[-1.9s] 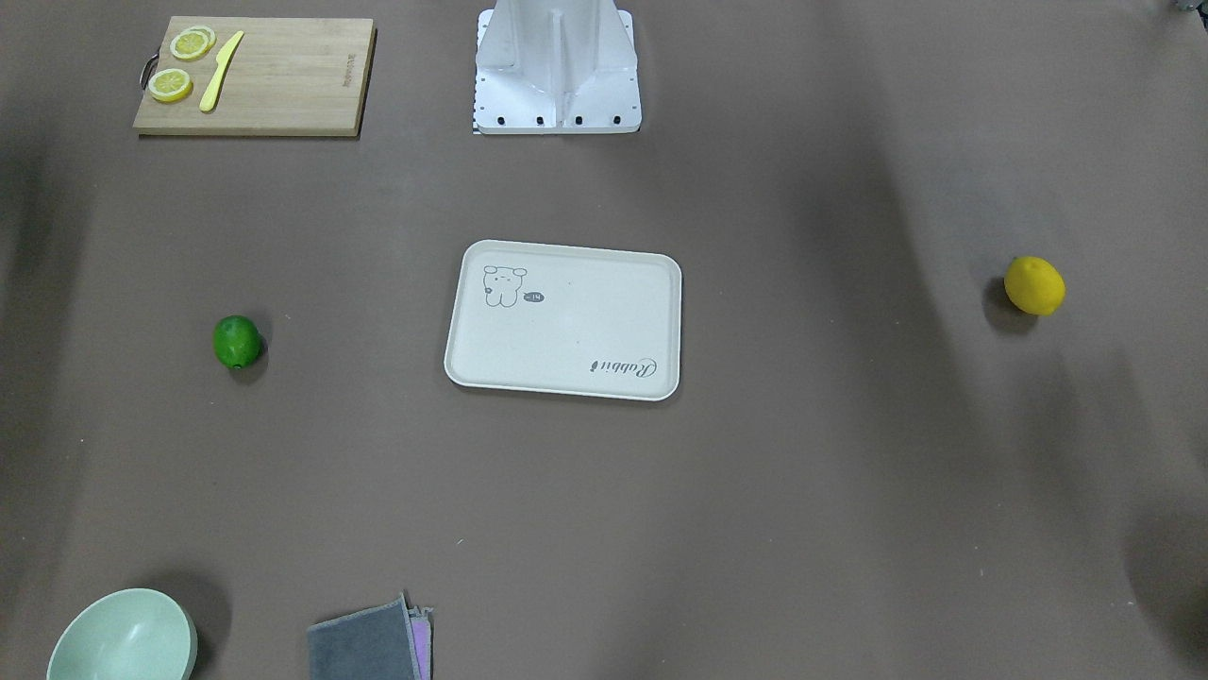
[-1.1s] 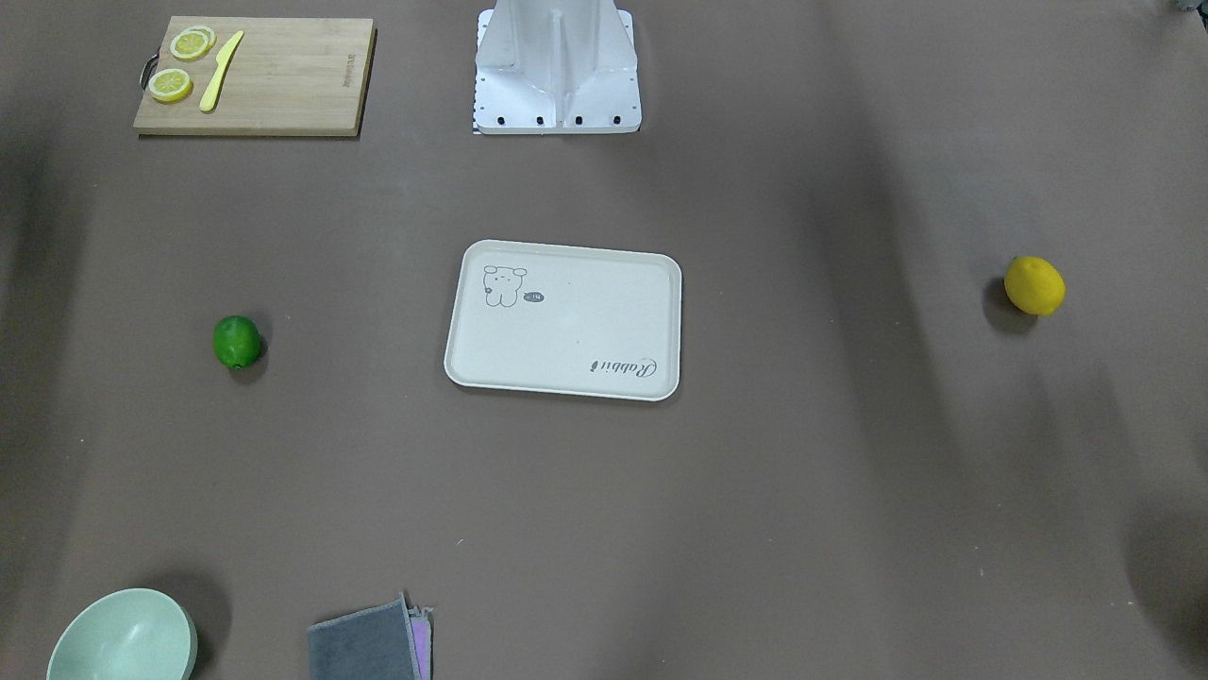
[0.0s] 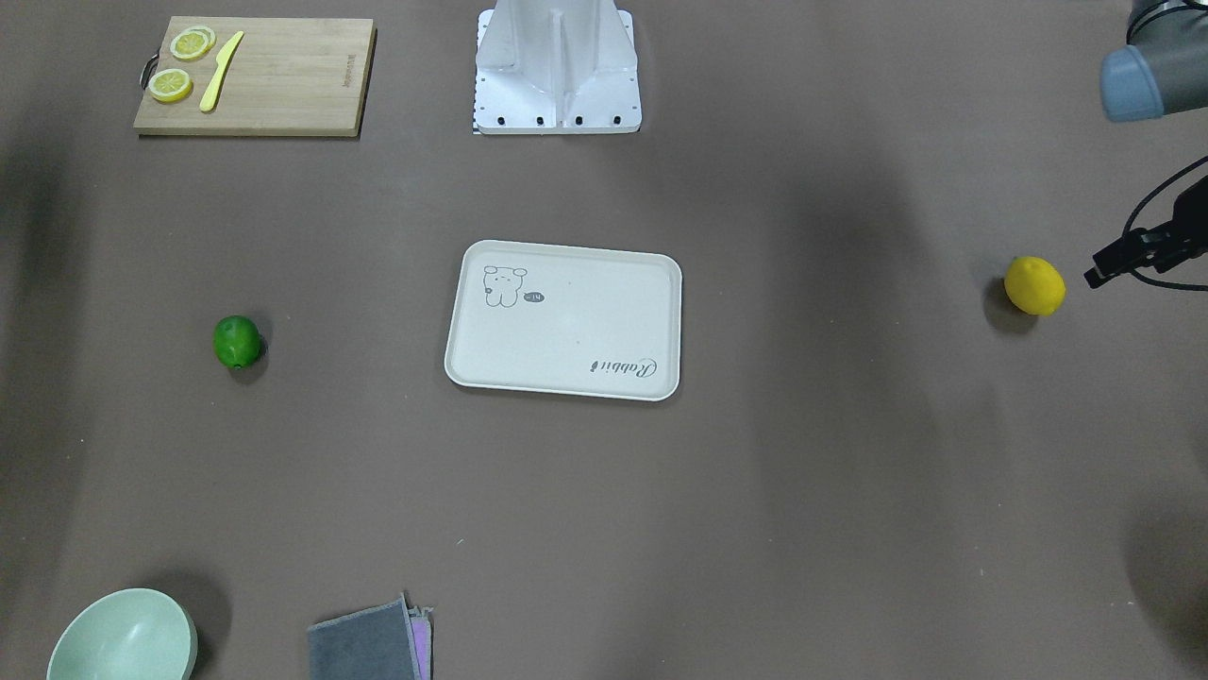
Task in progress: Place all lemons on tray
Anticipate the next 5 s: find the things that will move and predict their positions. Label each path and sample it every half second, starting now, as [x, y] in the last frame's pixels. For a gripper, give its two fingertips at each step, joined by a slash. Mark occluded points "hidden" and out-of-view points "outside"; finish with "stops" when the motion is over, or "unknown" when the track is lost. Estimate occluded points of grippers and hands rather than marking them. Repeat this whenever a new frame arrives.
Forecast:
yellow lemon: [1032, 285] [1032, 285] [1032, 285] [1032, 285] [1032, 285] [1032, 285] [1030, 285] [1027, 287] [1048, 297] [1046, 305] [985, 310]
robot's left gripper: [1155, 267]/[1093, 280] [1133, 275]/[1071, 284] [1121, 277]/[1062, 286] [1099, 284]/[1042, 295] [1081, 288]/[1027, 300] [1068, 293]/[1019, 304] [1055, 298]/[1021, 305] [1044, 297]/[1009, 303] [1066, 308]/[1029, 313] [1088, 325]/[1043, 331] [1050, 335]/[998, 345]
robot's right gripper: outside outside outside outside [104, 339]/[24, 341] [212, 325]/[137, 335] [256, 312]/[186, 326] [268, 320]/[201, 334] [266, 331]/[204, 345] [260, 334]/[209, 345] [252, 338]/[213, 346]

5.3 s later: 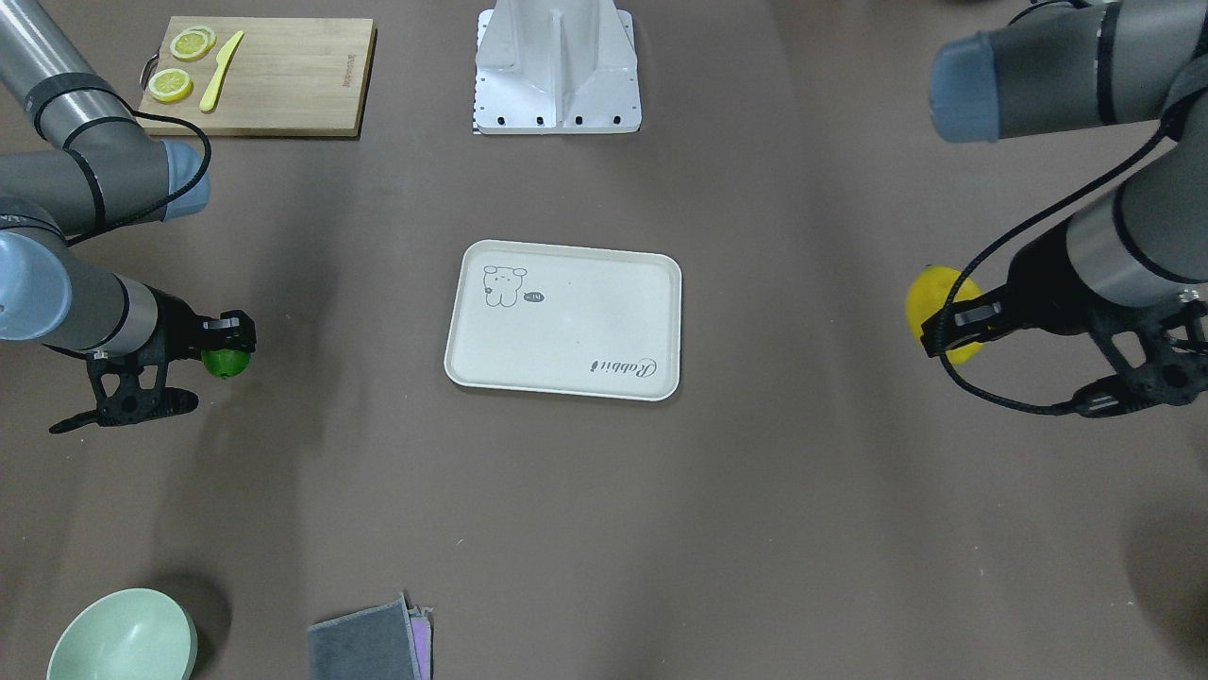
yellow lemon: [946, 314] [795, 303] [714, 309] [640, 315] stops
green lime: [225, 348] [273, 339] [341, 330] [411, 321] [456, 318] [486, 315] [507, 312] stops
robot's left gripper: [988, 331]/[934, 345] [830, 315]/[780, 332] [721, 316]/[676, 333] [667, 318]/[625, 333] [658, 317]/[617, 329] [669, 322]/[629, 334] [687, 318]/[624, 336] [767, 327]/[697, 345] [913, 316]/[842, 330] [1039, 305]/[967, 316] [1159, 283]/[1087, 290]
robot's right gripper: [249, 343]/[209, 351] [295, 329]/[256, 340] [370, 314]/[332, 328] [433, 307]/[397, 325] [477, 308]/[444, 327] [505, 301]/[473, 322] [520, 292]/[475, 323] [491, 317]/[431, 353] [374, 376]/[306, 403] [231, 377]/[160, 399] [109, 316]/[37, 333]

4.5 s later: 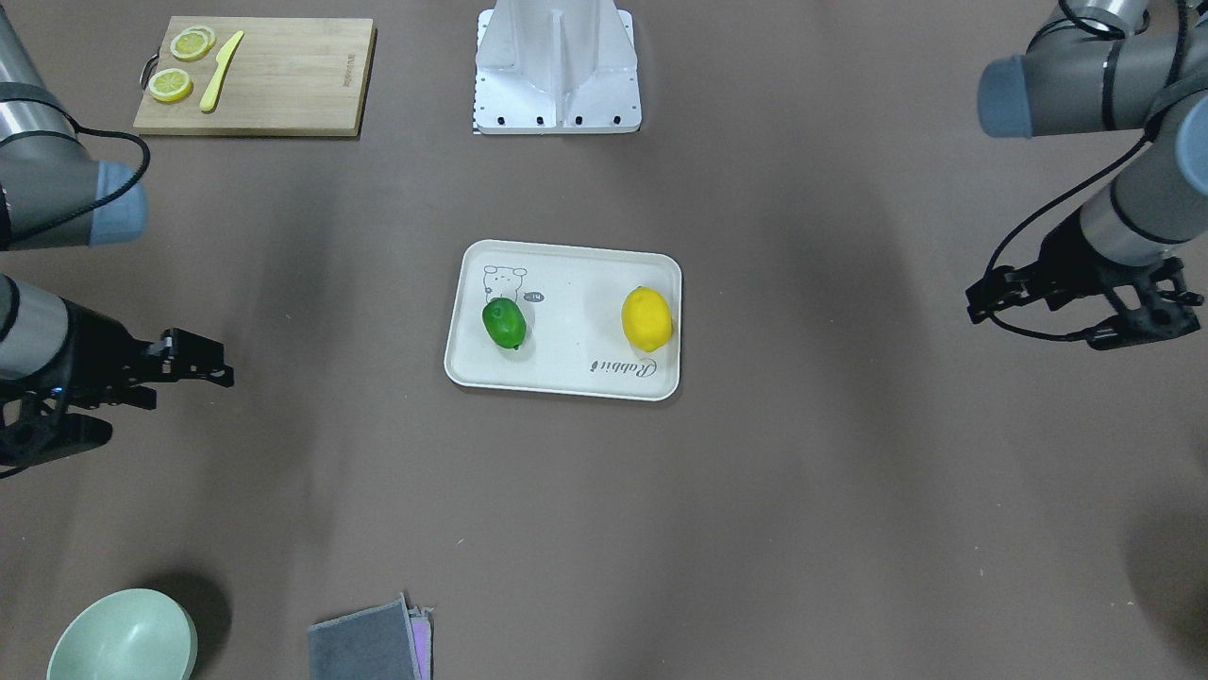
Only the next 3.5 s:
robot's left gripper: [1039, 305]/[967, 316] [1159, 283]/[1087, 290] outside/[1167, 273] outside outside outside outside outside
robot's right gripper: [231, 377]/[160, 399] [109, 316]/[37, 333] outside outside outside outside stops

